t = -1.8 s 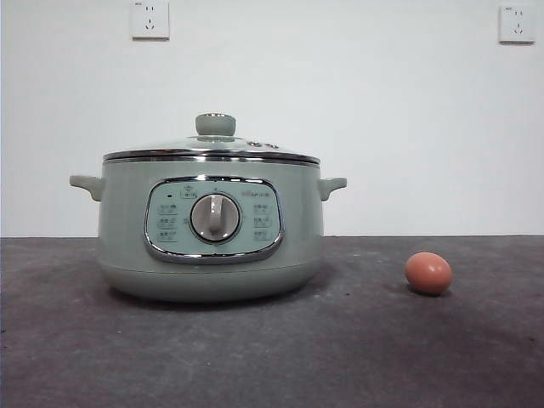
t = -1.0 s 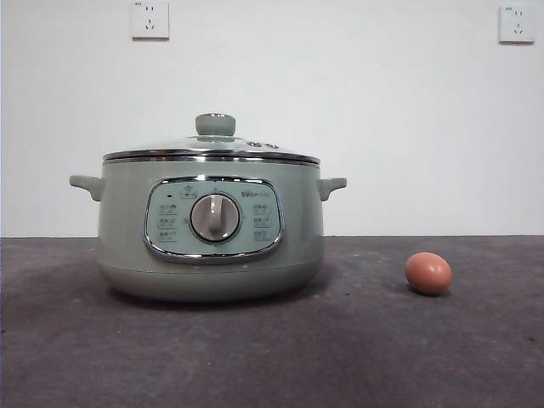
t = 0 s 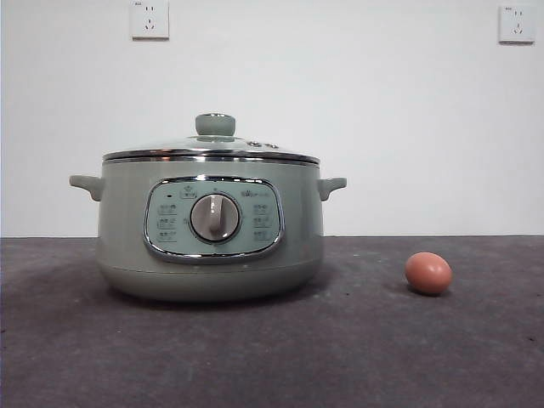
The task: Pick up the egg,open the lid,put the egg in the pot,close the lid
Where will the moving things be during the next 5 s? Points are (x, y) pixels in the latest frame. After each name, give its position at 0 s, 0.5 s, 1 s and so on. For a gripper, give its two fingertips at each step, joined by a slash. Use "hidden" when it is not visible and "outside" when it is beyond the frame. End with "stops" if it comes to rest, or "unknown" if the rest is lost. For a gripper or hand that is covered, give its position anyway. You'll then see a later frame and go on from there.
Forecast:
glass lid with green knob: (212, 145) (212, 145) (212, 145) (212, 145) (212, 145) (212, 145) (210, 140) (186, 67) hidden hidden hidden
left gripper: outside outside outside (156, 43)/(208, 14) (178, 98)/(230, 80) (196, 135)/(241, 128) (196, 127)/(231, 124) outside outside outside outside
right gripper: outside outside outside outside outside outside outside (450, 0)/(507, 25) (421, 139)/(490, 159) (403, 236)/(477, 249) (397, 269)/(452, 272)

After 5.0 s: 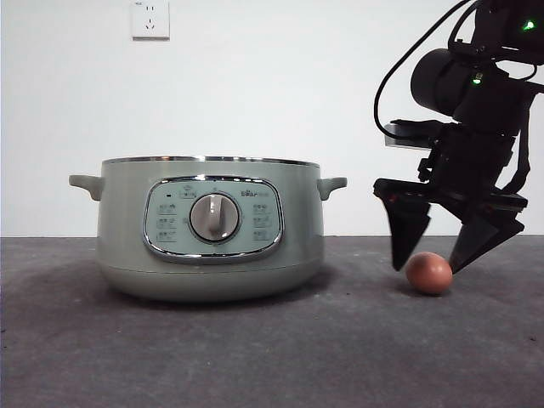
glass lid with green knob: hidden hidden hidden hidden hidden hidden hidden hidden (167, 15) (197, 99) (213, 141)
brown egg: (428, 273) (429, 271) (360, 128) (259, 122) hidden hidden hidden hidden hidden hidden hidden
right gripper: (397, 270)/(451, 273) (408, 267)/(447, 266) (344, 120)/(378, 124) (243, 114)/(277, 119) (203, 189)/(237, 193) (201, 216)/(249, 221) (203, 130)/(254, 141) outside outside outside outside

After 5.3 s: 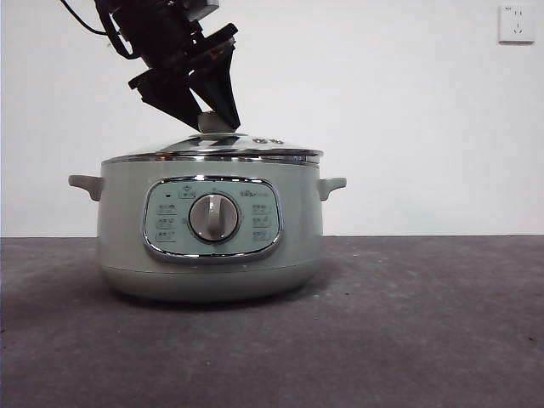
glass lid with green knob: (215, 144) (212, 144) (210, 144) (208, 143) (200, 141) stops
left gripper: (202, 132)/(237, 128) (198, 132)/(234, 130) (196, 131)/(231, 129) (194, 130)/(229, 129) (187, 128)/(223, 127) (186, 128)/(223, 125) (187, 124)/(223, 114) (187, 42)/(218, 13) outside outside outside

